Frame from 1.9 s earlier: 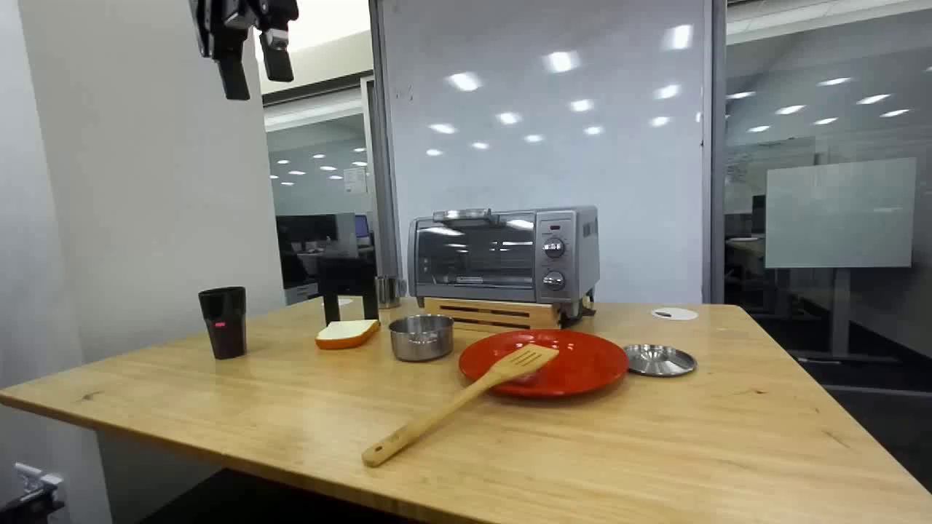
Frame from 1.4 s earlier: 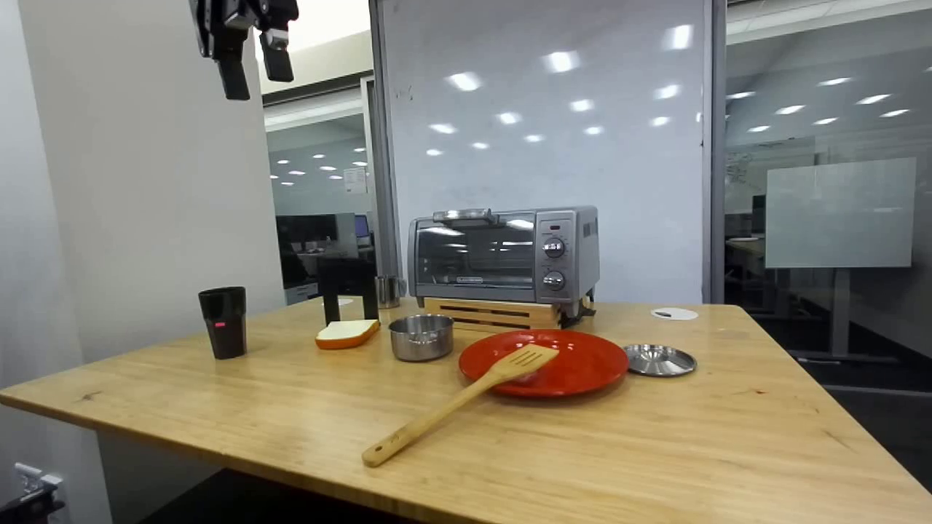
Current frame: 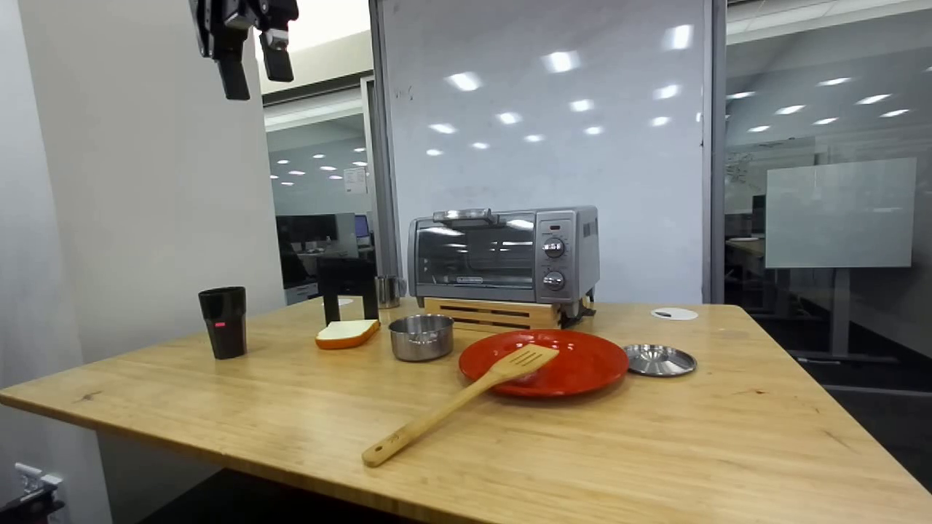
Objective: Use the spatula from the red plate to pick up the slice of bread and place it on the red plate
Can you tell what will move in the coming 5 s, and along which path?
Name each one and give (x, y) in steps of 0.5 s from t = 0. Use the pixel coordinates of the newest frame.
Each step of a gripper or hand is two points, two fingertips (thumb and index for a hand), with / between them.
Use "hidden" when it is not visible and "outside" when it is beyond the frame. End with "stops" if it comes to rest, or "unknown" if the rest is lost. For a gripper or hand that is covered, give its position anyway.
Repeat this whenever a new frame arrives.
gripper: (280, 81)/(240, 100) (312, 71)/(273, 90) (339, 109)/(300, 124) (369, 160)/(329, 170) (381, 209)/(340, 214) (381, 209)/(340, 214) (395, 212)/(353, 216) (407, 274)/(365, 271) (429, 332)/(379, 329) (453, 377)/(401, 375) (455, 390)/(408, 381)

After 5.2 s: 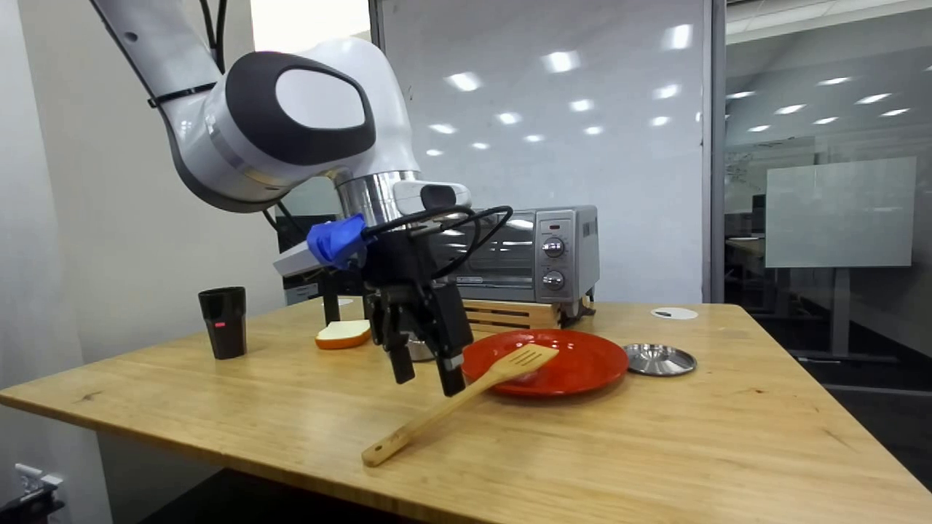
wooden spatula: (466, 397) (466, 397) (466, 397) (466, 397) (466, 397) (466, 397) (466, 397) (466, 397) (466, 397) (466, 397) (456, 379)
gripper: (452, 392)/(405, 382) (452, 392)/(406, 382) (452, 392)/(406, 382) (452, 392)/(406, 382) (450, 392)/(407, 380) (451, 398)/(410, 383) (440, 420)/(398, 404) (434, 432)/(393, 414) (439, 435)/(400, 414) (435, 438)/(408, 422) (427, 436)/(415, 429)

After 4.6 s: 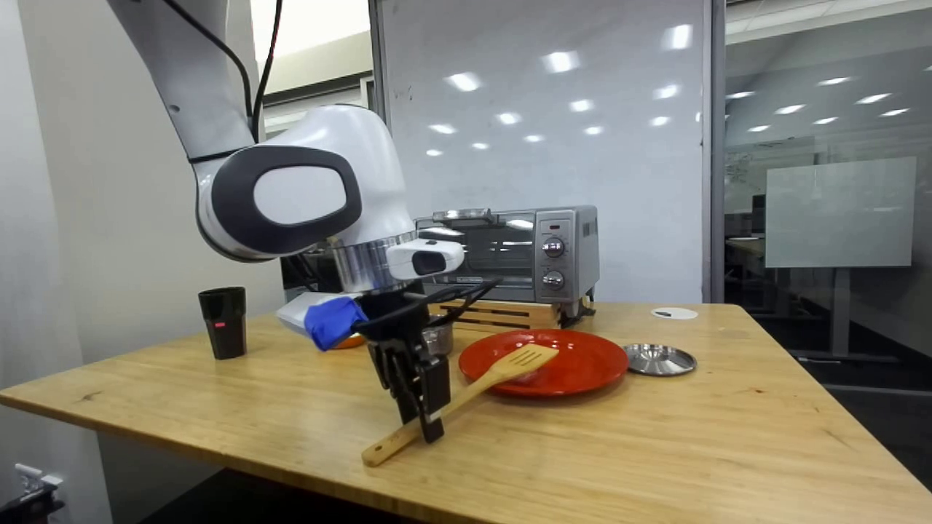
wooden spatula: (466, 397) (454, 374) (442, 351) (426, 333) (394, 338) (362, 345) (338, 356) (333, 360) (335, 360) (342, 361) (347, 363)
small metal pot: (421, 338) (421, 338) (421, 338) (420, 337) (414, 331) (406, 325) (411, 323) (433, 329) stops
gripper: (433, 438)/(410, 424) (427, 436)/(416, 429) (434, 405)/(420, 402) (410, 352)/(394, 352) (375, 349)/(356, 351) (354, 365)/(334, 368) (340, 379)/(319, 383) (336, 382)/(315, 387) (340, 381)/(319, 385) (349, 380)/(330, 384) (359, 378)/(340, 382)

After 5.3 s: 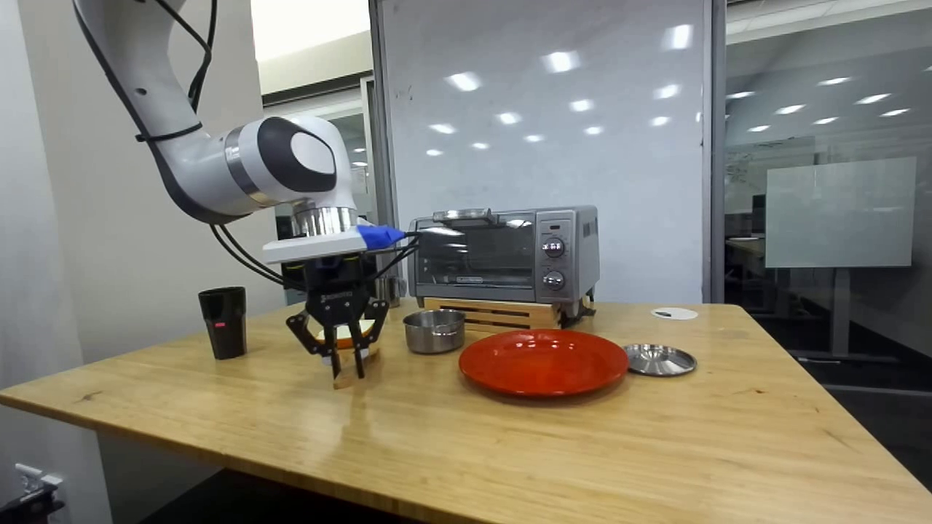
gripper: (359, 378)/(341, 382) (355, 376)/(337, 380) (351, 374)/(333, 378) (351, 371)/(333, 375) (353, 371)/(335, 376) (353, 371)/(335, 376) (353, 371)/(335, 376) (353, 371)/(335, 376) (353, 371)/(335, 376) (350, 370)/(332, 374) (344, 366)/(327, 370)

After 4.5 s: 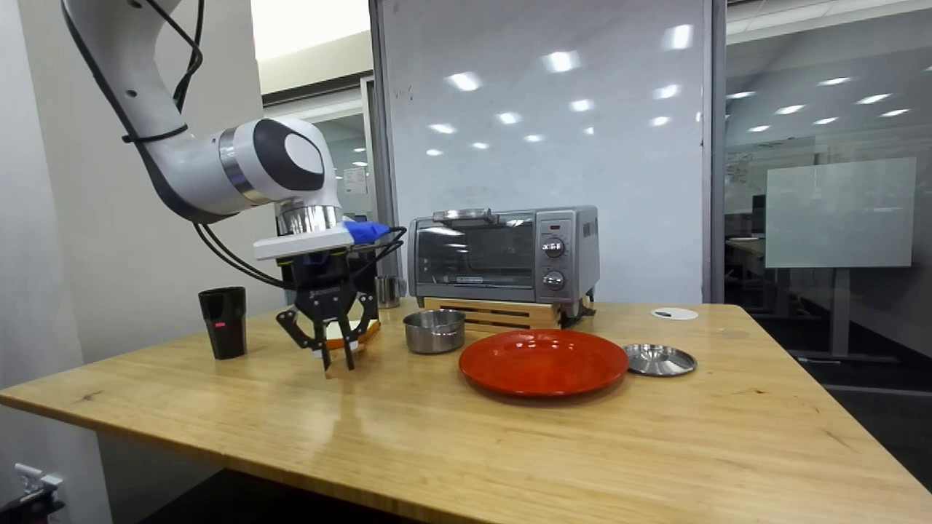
human hand: outside outside outside outside outside outside outside (904, 216)/(908, 223) (900, 250)/(912, 255) outside outside

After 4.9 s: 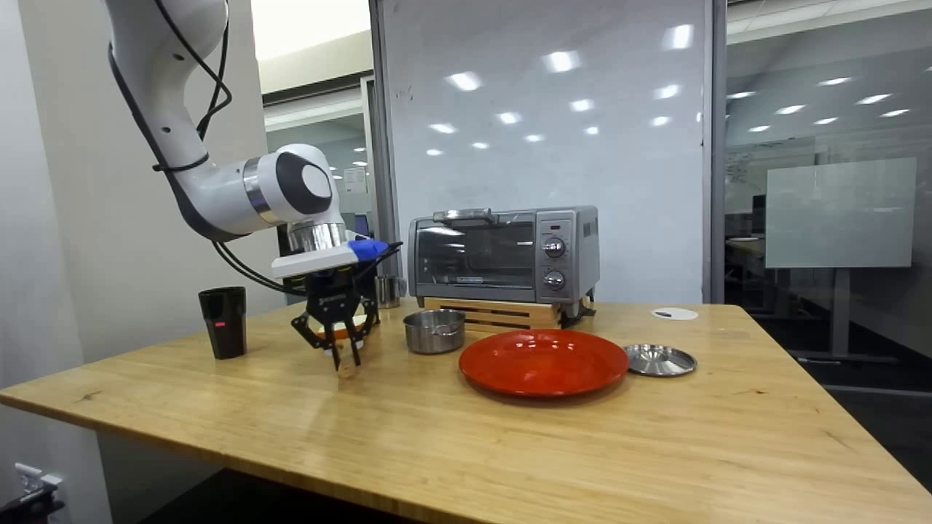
slice of bread: (339, 327) (338, 327) (337, 326) (327, 330) (318, 332) (317, 332) (318, 332) (318, 327) (317, 318) (317, 314) (326, 316)

